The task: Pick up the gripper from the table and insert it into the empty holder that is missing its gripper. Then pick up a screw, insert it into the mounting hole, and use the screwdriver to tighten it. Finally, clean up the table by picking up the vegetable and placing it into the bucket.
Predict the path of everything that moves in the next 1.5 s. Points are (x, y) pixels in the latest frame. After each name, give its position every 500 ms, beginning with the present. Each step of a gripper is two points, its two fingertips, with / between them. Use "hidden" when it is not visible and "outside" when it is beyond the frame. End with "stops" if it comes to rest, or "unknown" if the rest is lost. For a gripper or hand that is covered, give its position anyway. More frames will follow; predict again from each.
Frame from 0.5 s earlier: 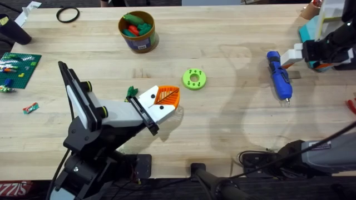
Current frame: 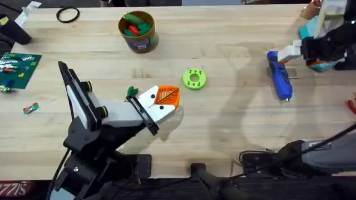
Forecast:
right gripper: (279, 63)/(308, 66) (268, 66)/(291, 68) (267, 67)/(286, 69) (266, 68)/(282, 69)

